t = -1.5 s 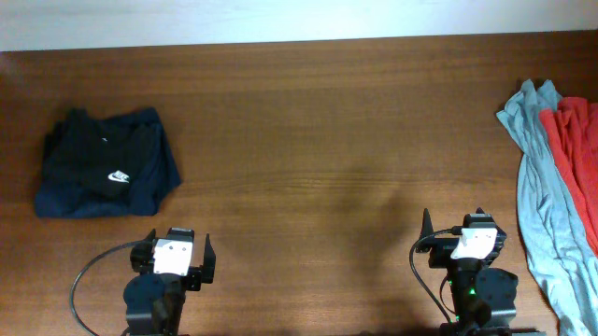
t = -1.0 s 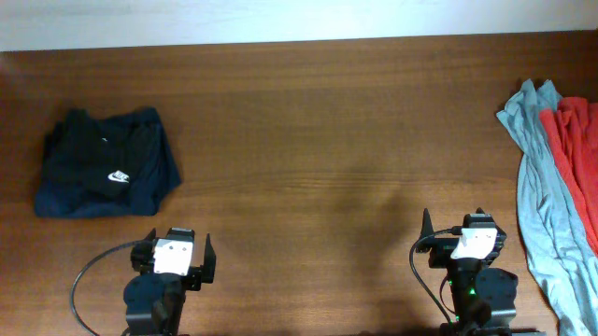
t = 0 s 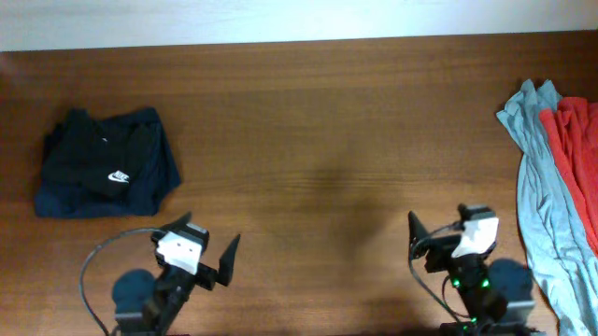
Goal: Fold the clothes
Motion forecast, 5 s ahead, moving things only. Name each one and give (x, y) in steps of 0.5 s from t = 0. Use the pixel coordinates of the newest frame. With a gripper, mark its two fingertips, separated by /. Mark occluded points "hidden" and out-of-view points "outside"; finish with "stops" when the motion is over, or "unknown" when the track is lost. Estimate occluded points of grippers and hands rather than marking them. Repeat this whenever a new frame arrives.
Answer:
light blue t-shirt: (553, 207) (553, 207) (553, 207) (553, 207) (553, 207) (536, 199) (450, 175) (400, 162) (384, 159) (359, 153) (333, 148)
robot's left gripper: (193, 216)/(239, 236) (175, 164)/(223, 173) (185, 162)/(229, 168) (185, 155)/(229, 162) (185, 152)/(229, 159) (185, 148)/(229, 156) (185, 148)/(229, 156) (185, 155)/(230, 163) (199, 163)/(241, 171) (198, 161)/(240, 168) (197, 167)/(239, 174)
robot's right gripper: (411, 213)/(457, 206) (410, 152)/(458, 152) (501, 142)/(541, 174) (512, 205)/(546, 237) (515, 229)/(532, 246) (502, 207)/(502, 207) (366, 120)/(375, 123) (381, 174)/(407, 178) (358, 214)/(381, 210) (291, 153)/(292, 153) (295, 163)/(314, 163)

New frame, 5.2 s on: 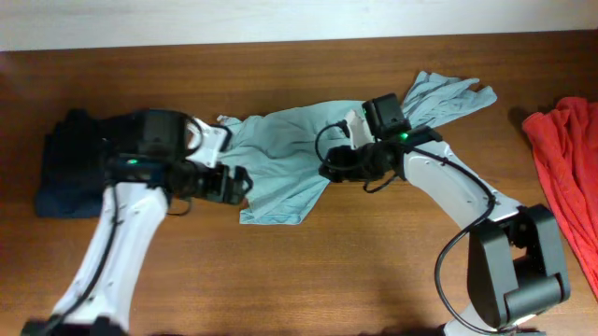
light blue t-shirt: (322, 146) (322, 146) (322, 146) (324, 145) (329, 142) (334, 139) (327, 143) (319, 148) (316, 148) (317, 148) (314, 131)
robot's left gripper: (210, 176)/(251, 184) (253, 200)/(273, 210) (256, 196)/(271, 206) (266, 205)/(266, 205) (248, 174)/(248, 174) (236, 156)/(236, 156) (229, 151)/(229, 151) (226, 152)/(226, 152) (223, 152)/(223, 152) (223, 152)/(223, 152) (197, 95)/(197, 95)
robot's right gripper: (320, 172)/(340, 172) (329, 181)/(352, 180) (329, 181)/(352, 180) (329, 181)/(352, 180) (334, 181)/(358, 179) (353, 171)/(377, 172) (369, 124)/(391, 133) (369, 113)/(386, 128) (389, 108)/(403, 124) (384, 120)/(385, 121) (448, 71)/(448, 71)

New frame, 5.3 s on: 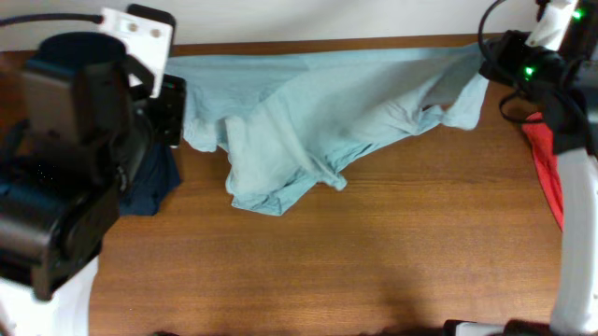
light blue t-shirt: (313, 112) (299, 118) (271, 177) (310, 169) (314, 183) (310, 189) (314, 188) (340, 181) (346, 179) stops
robot's left gripper: (168, 74)/(168, 74) (81, 80)/(81, 80) (13, 145)/(13, 145) (140, 43)/(140, 43) (115, 50)/(171, 60) (148, 49)/(207, 63) (131, 55)/(201, 71) (131, 57)/(202, 73) (179, 83)/(232, 98) (230, 124)/(260, 131) (252, 131)/(267, 136)
robot's right gripper: (490, 45)/(490, 45) (544, 53)/(544, 53) (550, 98)/(550, 98) (496, 70)/(496, 70) (450, 65)/(480, 78) (366, 91)/(366, 91) (362, 108)/(362, 108) (456, 110)/(456, 110) (445, 94)/(461, 104) (436, 65)/(455, 75) (437, 65)/(456, 75)

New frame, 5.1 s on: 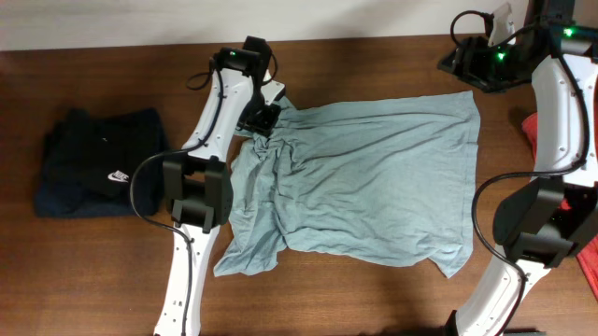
robot's left gripper: (259, 132)/(267, 134) (247, 118)/(267, 125) (251, 139)/(259, 142) (242, 125)/(269, 136) (254, 128)/(257, 129) (246, 121)/(263, 128) (255, 132)/(262, 135) (252, 106)/(252, 106) (246, 35)/(281, 52) (216, 118)/(255, 126) (227, 155)/(234, 155)
robot's right gripper: (437, 65)/(456, 76) (437, 65)/(457, 76) (437, 65)/(457, 76) (437, 65)/(457, 76) (437, 65)/(457, 76) (437, 66)/(456, 77) (437, 67)/(456, 77) (437, 67)/(456, 78) (436, 70)/(456, 81) (435, 96)/(456, 108) (437, 103)/(459, 113)

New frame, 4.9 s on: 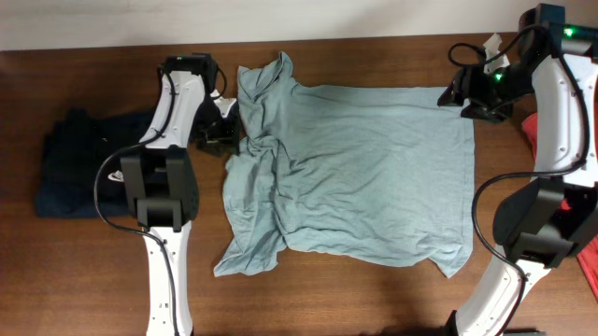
light blue t-shirt: (345, 170) (334, 170) (325, 172) stops
black Nike garment: (99, 155) (99, 155) (108, 149) (158, 151) (173, 163) (179, 178) stops
robot's left gripper: (222, 155)/(239, 154) (192, 156)/(192, 156) (165, 143)/(185, 136) (141, 152)/(174, 149) (142, 208)/(172, 198) (137, 202)/(181, 187) (160, 179)/(199, 165) (131, 164)/(179, 158) (70, 205)/(140, 191) (92, 189)/(154, 178) (104, 191)/(151, 174)
robot's right gripper: (437, 103)/(459, 113) (438, 107)/(464, 119) (430, 143)/(453, 153) (457, 144)/(489, 155) (449, 170)/(483, 185) (443, 148)/(478, 163) (439, 140)/(476, 156) (430, 128)/(467, 140) (422, 131)/(459, 142) (414, 186)/(445, 207) (404, 180)/(435, 201)

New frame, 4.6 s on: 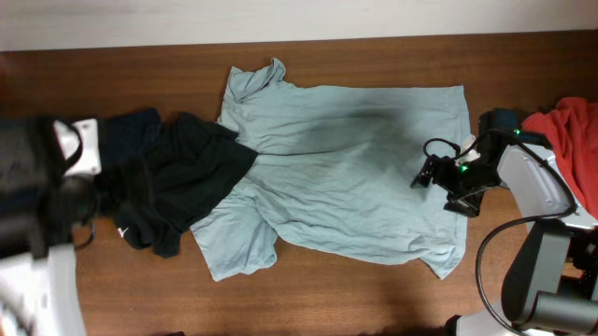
black Nike garment: (179, 179) (179, 179) (179, 179) (179, 179) (177, 179) (149, 176) (79, 172) stops
folded navy garment: (107, 166) (107, 166) (107, 166) (107, 166) (107, 166) (100, 163) (71, 151) stops
robot's left gripper: (97, 186)/(156, 175) (107, 195)/(152, 177) (117, 192)/(154, 180) (78, 175)/(127, 156) (122, 192)/(148, 182) (79, 164)/(80, 164) (13, 141)/(15, 139) outside/(32, 140) (115, 165)/(145, 152) (190, 259)/(212, 243) (213, 266)/(213, 266)
robot's right gripper: (411, 183)/(442, 205) (403, 179)/(435, 201) (403, 179)/(435, 200) (404, 177)/(435, 198) (404, 177)/(435, 198) (403, 179)/(435, 200) (403, 179)/(435, 200) (403, 180)/(435, 201) (408, 180)/(443, 199) (415, 184)/(451, 204) (419, 186)/(457, 206)

